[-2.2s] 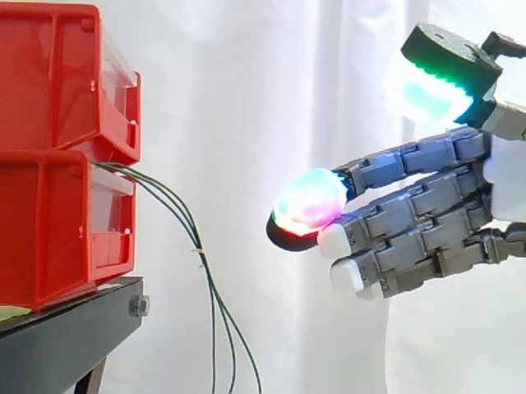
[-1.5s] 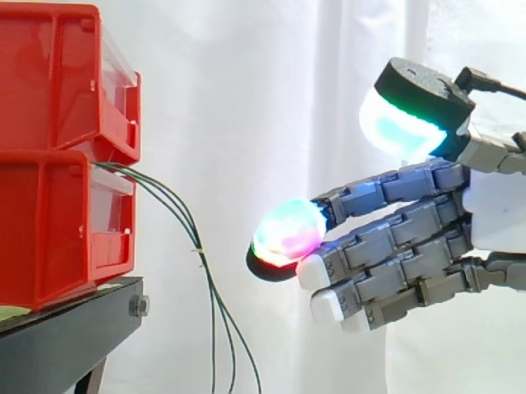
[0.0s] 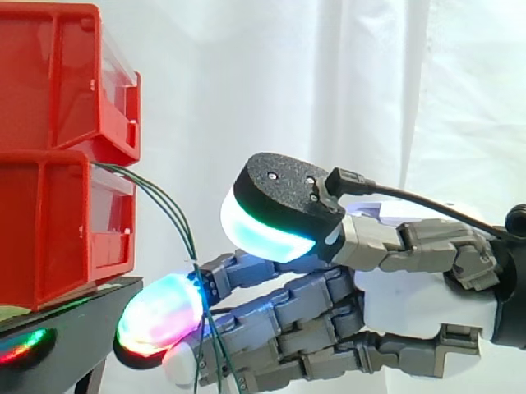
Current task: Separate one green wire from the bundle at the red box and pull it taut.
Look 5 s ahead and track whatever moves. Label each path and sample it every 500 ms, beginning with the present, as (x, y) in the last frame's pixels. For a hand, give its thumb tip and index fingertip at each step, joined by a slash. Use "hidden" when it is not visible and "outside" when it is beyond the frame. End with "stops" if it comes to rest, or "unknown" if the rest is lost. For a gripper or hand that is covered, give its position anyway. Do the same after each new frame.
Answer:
green wire with white tag: (196, 264) (201, 260) (207, 250) (211, 246) (220, 239) (230, 233) (215, 247) (214, 247) (219, 244) stops
green wire: (194, 256) (201, 253) (210, 248) (215, 246) (226, 243) (238, 239) (218, 247) (216, 248) (220, 246) stops
green wire: (192, 254) (197, 251) (205, 247) (209, 244) (218, 238) (228, 231) (213, 244) (212, 245) (215, 241) stops
five-fingered robot hand: (231, 223)/(127, 323) (220, 199)/(117, 313) (207, 162)/(111, 284) (203, 159)/(119, 276) (212, 164)/(142, 266) (220, 169)/(165, 256) (221, 196)/(154, 295) (222, 200)/(153, 293) (224, 199)/(155, 278) (236, 207)/(170, 288) (246, 221)/(181, 300)

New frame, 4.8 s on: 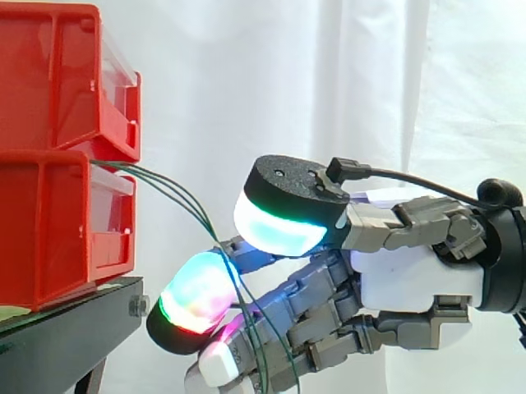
green wire with white tag: (219, 245) (219, 240) (251, 223) (282, 206) (306, 205) (290, 232) (274, 236) (278, 218) (279, 233) (279, 237) (278, 221)
green wire: (220, 245) (223, 244) (249, 223) (275, 201) (296, 191) (280, 219) (266, 229) (264, 212) (264, 225) (281, 232) (290, 222)
green wire: (216, 242) (218, 240) (244, 219) (270, 198) (293, 193) (276, 218) (256, 215) (253, 199) (257, 217) (250, 217) (255, 212)
five-fingered robot hand: (244, 224)/(182, 303) (248, 216)/(180, 295) (255, 193)/(208, 258) (263, 171)/(237, 221) (266, 147)/(253, 198) (266, 187)/(248, 224) (269, 200)/(244, 237) (253, 176)/(237, 216) (257, 166)/(242, 234) (259, 197)/(240, 244) (254, 188)/(236, 230)

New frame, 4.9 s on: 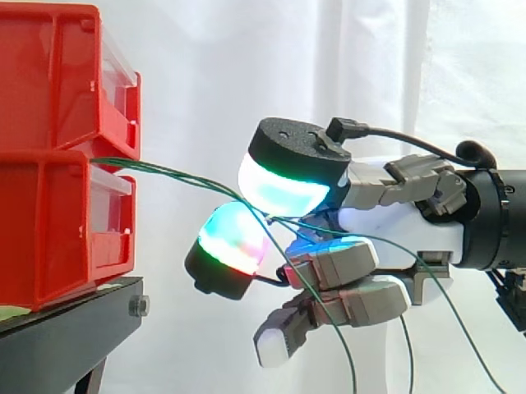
green wire with white tag: (278, 221) (281, 220) (274, 216) (290, 203) (306, 190) (344, 161) (349, 161) (343, 158) (355, 139) (377, 109) (374, 109)
green wire: (294, 223) (274, 216) (265, 209) (280, 199) (295, 190) (334, 160) (336, 158) (336, 159) (354, 143) (383, 115) (380, 118)
green wire: (255, 213) (256, 208) (264, 206) (278, 196) (292, 185) (324, 158) (323, 155) (325, 153) (343, 133) (368, 104) (367, 111)
five-fingered robot hand: (252, 187)/(236, 232) (261, 190)/(236, 220) (279, 188)/(238, 220) (283, 167)/(250, 208) (287, 147)/(262, 195) (285, 109)/(284, 160) (302, 115)/(288, 156) (302, 113)/(291, 156) (324, 96)/(304, 133) (362, 71)/(324, 95) (337, 60)/(324, 101)

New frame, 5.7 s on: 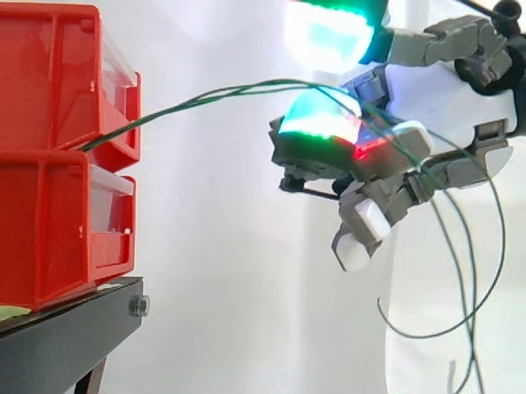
green wire with white tag: (370, 109) (347, 143) (336, 124) (336, 120) (330, 110) (325, 101) (321, 91) (321, 100) (328, 116) (325, 56) (321, 46)
green wire: (376, 121) (338, 142) (347, 141) (346, 135) (344, 129) (342, 121) (346, 104) (350, 106) (347, 126) (358, 92) (333, 105)
green wire: (365, 121) (336, 141) (337, 129) (337, 124) (335, 119) (332, 113) (342, 103) (350, 107) (338, 121) (357, 94) (346, 106)
five-fingered robot hand: (302, 45)/(324, 109) (295, 97)/(309, 142) (296, 89)/(306, 126) (302, 85)/(312, 125) (298, 79)/(307, 118) (291, 70)/(297, 107) (284, 53)/(289, 87) (286, 57)/(292, 87) (299, 82)/(304, 110) (325, 39)/(324, 66) (348, 38)/(343, 68)

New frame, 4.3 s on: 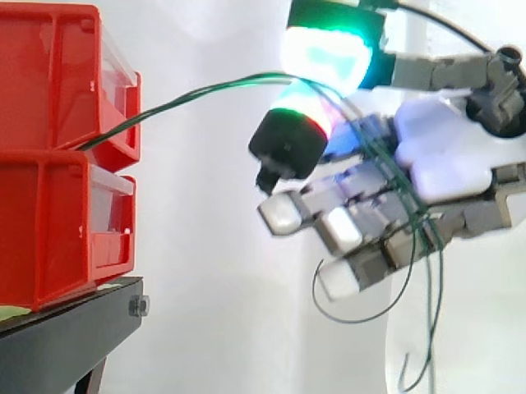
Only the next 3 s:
green wire with white tag: (331, 102) (320, 23) (323, 82) (326, 92) stops
green wire: (351, 114) (354, 82) (301, 141) (287, 155) stops
green wire: (341, 111) (363, 87) (319, 136) (309, 145) stops
five-fingered robot hand: (305, 70)/(309, 100) (347, 18)/(340, 44) (350, 69)/(348, 104) (352, 78)/(351, 114) stops

